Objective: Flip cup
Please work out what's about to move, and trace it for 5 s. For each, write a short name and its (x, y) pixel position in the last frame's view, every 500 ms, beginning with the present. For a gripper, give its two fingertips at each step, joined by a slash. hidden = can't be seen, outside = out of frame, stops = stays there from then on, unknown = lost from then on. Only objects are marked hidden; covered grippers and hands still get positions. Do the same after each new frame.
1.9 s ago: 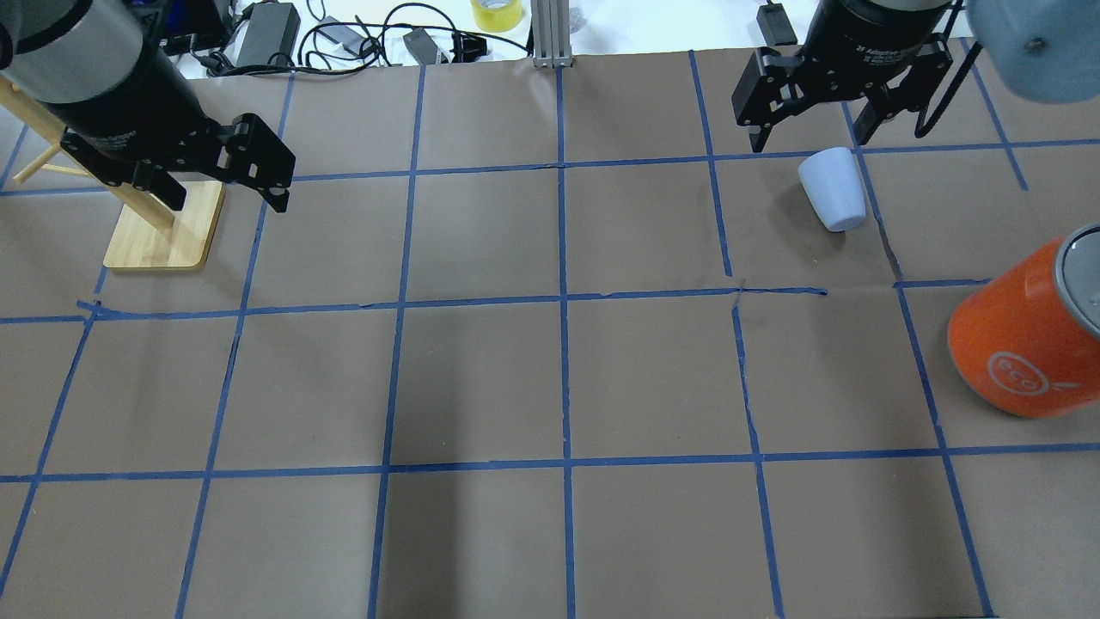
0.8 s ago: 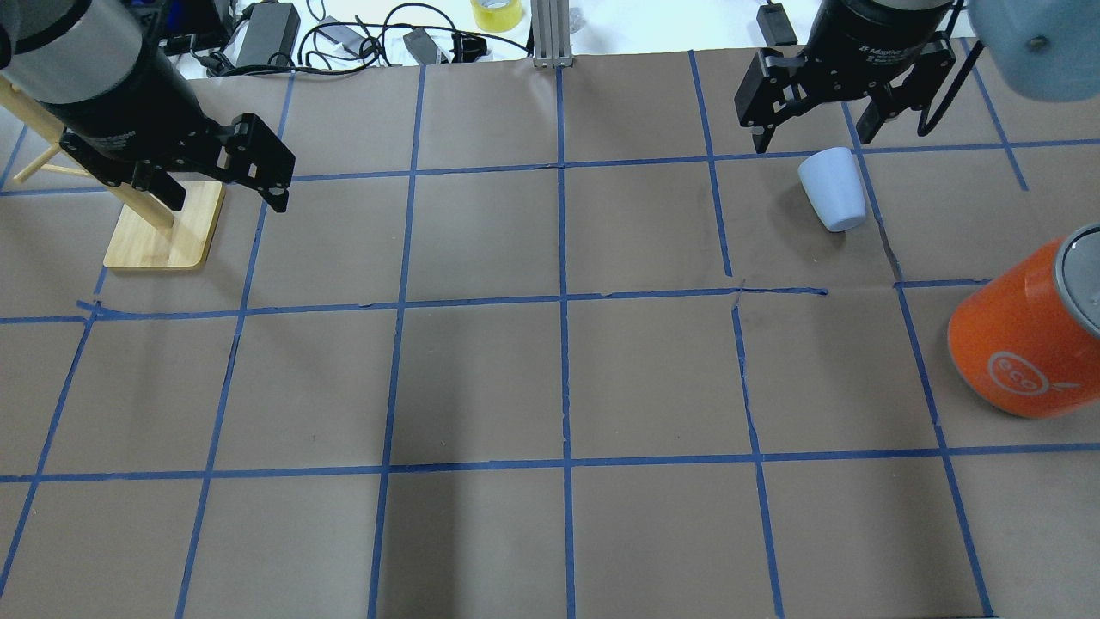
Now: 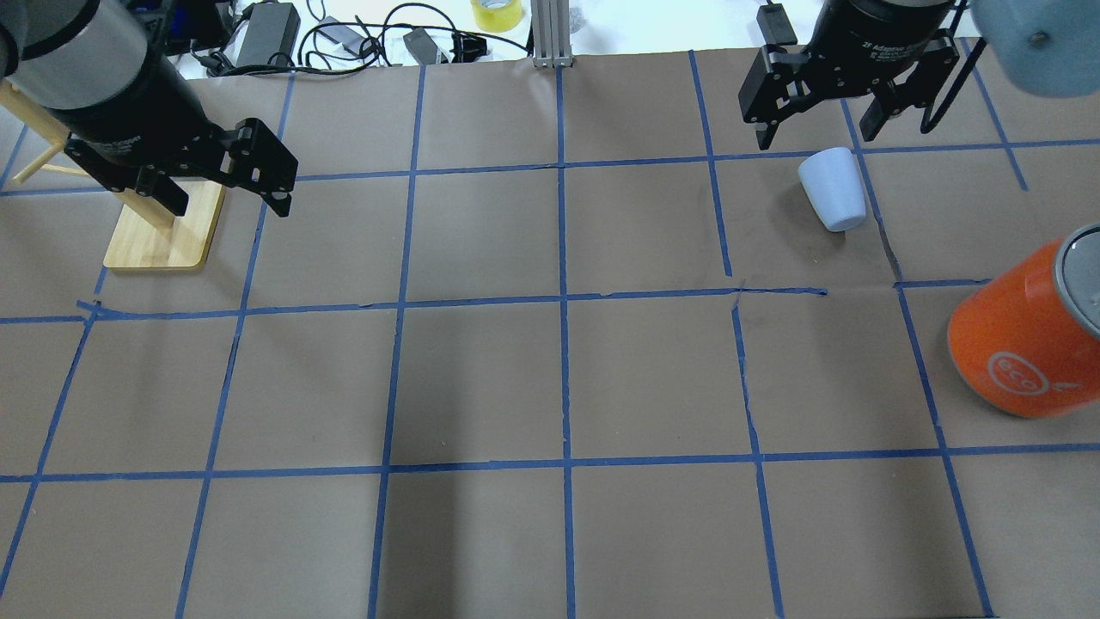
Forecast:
pale blue cup: (834, 187) (834, 187) (834, 187) (834, 187) (834, 187) (833, 187) (790, 178) (643, 187) (555, 208) (527, 237) (519, 261)
robot's left gripper: (189, 208)/(283, 207) (188, 212)/(282, 211) (189, 216)/(283, 214) (183, 204)/(278, 204) (185, 185)/(278, 185) stops
robot's right gripper: (765, 141)/(860, 133) (773, 146)/(856, 144) (808, 152)/(878, 152) (809, 173)/(870, 168) (810, 190)/(866, 180) (810, 192)/(857, 184) (745, 178)/(789, 162) (623, 204)/(657, 170) (552, 231)/(568, 186) (527, 259)/(528, 212) (521, 281)/(518, 235)

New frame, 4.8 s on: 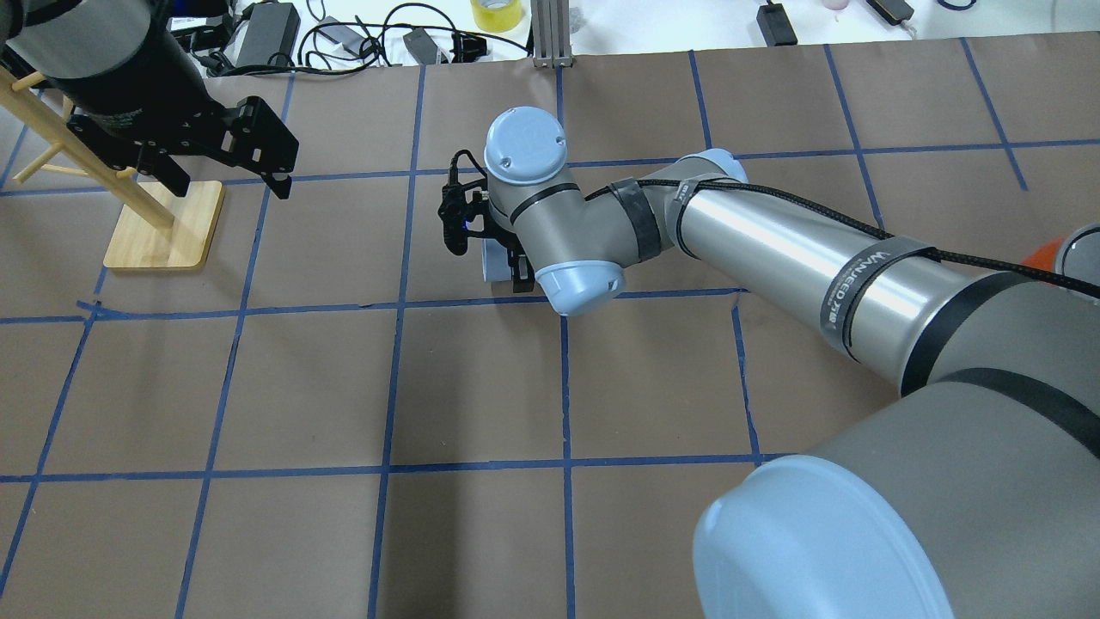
robot's left gripper: (191, 189)/(284, 189) (190, 190)/(283, 190) (190, 190)/(283, 190) (190, 189)/(283, 189) (193, 193)/(286, 190) (233, 221)/(318, 213) (303, 230)/(369, 209) (369, 240)/(414, 207) (412, 245)/(445, 211) (450, 252)/(474, 217) (486, 258)/(506, 221)
robot's right gripper: (522, 277)/(519, 231) (524, 288)/(521, 242) (527, 297)/(524, 243) (528, 289)/(526, 232) (545, 266)/(550, 199) (630, 246)/(662, 171) (694, 215)/(766, 161) (692, 187)/(789, 171) (730, 158)/(831, 157) (754, 154)/(857, 156) (773, 171)/(881, 170)

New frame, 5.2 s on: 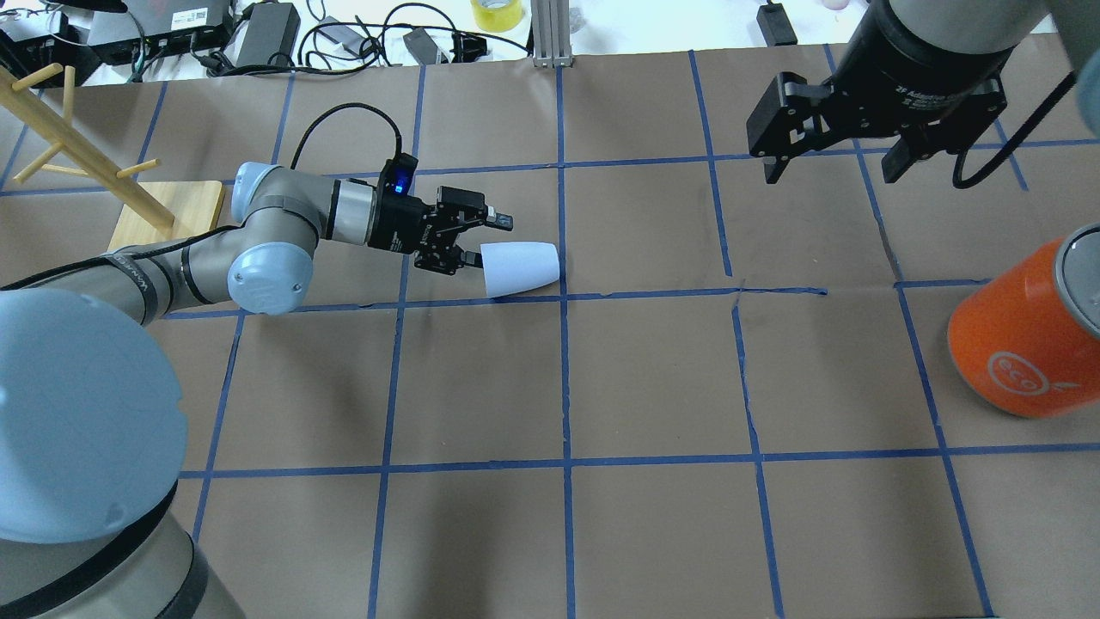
pale blue cup: (519, 268) (521, 265) (523, 261) (522, 242) (489, 211) (436, 199) (376, 199) (316, 199) (296, 202) (306, 206) (312, 207)
robot's left gripper: (496, 262)/(515, 226) (509, 266)/(527, 234) (523, 248)/(528, 239) (522, 227)/(524, 225) (497, 179)/(498, 176) (445, 196)/(447, 194) (362, 200)/(365, 199) (312, 196)/(315, 196) (312, 203)/(314, 203) (326, 207)/(329, 207) (334, 205)/(337, 205)
robot's right gripper: (773, 172)/(881, 172) (771, 143)/(878, 144) (767, 132)/(872, 132) stops

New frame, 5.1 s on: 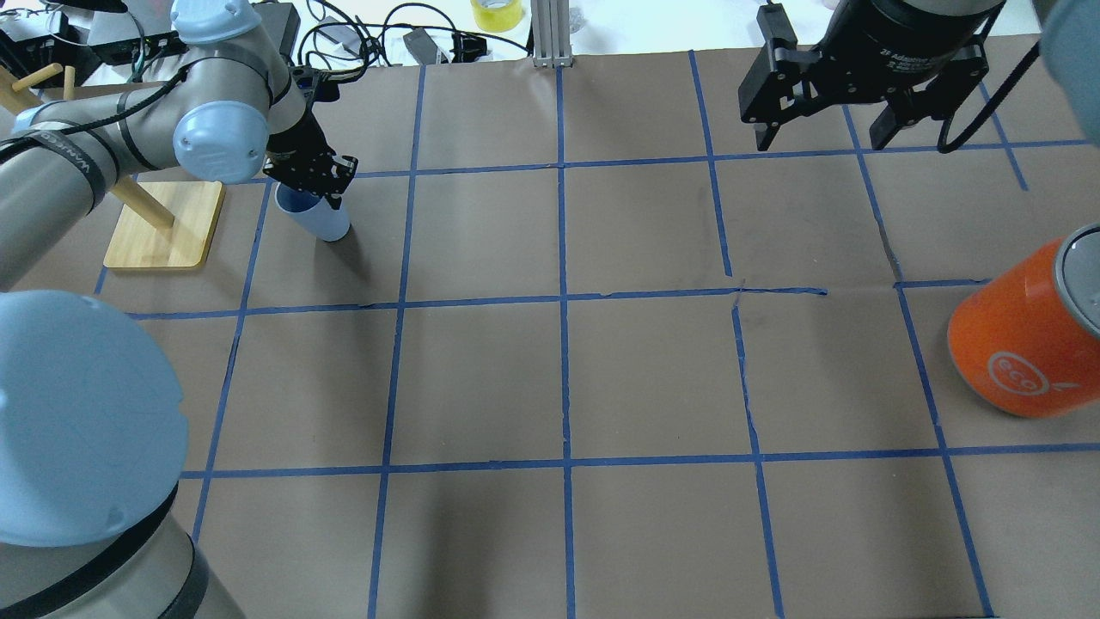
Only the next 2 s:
robot's left gripper: (335, 206)/(338, 206) (317, 198)/(350, 199) (290, 177)/(346, 177) (269, 148)/(342, 146) (229, 164)/(311, 162)

